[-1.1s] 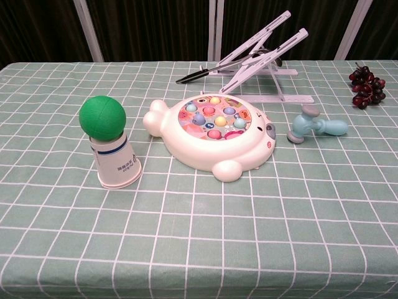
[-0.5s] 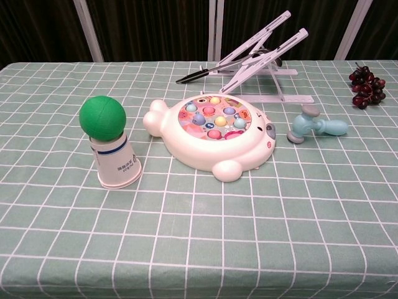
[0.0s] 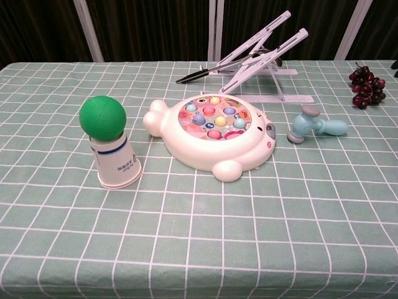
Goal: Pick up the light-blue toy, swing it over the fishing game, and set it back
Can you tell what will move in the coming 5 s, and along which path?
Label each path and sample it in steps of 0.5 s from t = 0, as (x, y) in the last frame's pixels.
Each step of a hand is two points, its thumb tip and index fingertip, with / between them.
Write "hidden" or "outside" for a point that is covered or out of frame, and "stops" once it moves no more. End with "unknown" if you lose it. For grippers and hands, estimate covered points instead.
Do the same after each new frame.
light-blue toy hammer: (315, 125) (315, 125) (315, 125) (315, 125) (315, 126) (316, 126) (317, 122) (316, 109) (296, 98) (262, 98) (255, 92)
five-fingered robot hand: (397, 102)/(392, 68) (339, 123)/(320, 98) (319, 131)/(307, 112) (315, 133)/(308, 115) (314, 132)/(309, 116) (312, 130)/(310, 118) (311, 127)/(310, 115) (310, 115)/(306, 101) (289, 104)/(285, 89) (255, 104)/(249, 89) (248, 99)/(243, 83)

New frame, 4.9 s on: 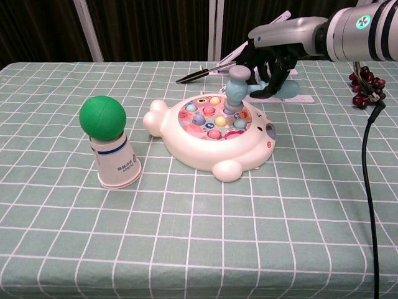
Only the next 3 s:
light-blue toy hammer: (257, 89) (246, 105) (279, 89) (320, 106) (322, 128) (316, 123) (323, 128)
five-fingered robot hand: (250, 95)/(245, 80) (239, 112)/(234, 97) (271, 95)/(268, 80) (312, 112)/(309, 96) (315, 133)/(312, 118) (317, 126)/(305, 111) (322, 140)/(298, 118)

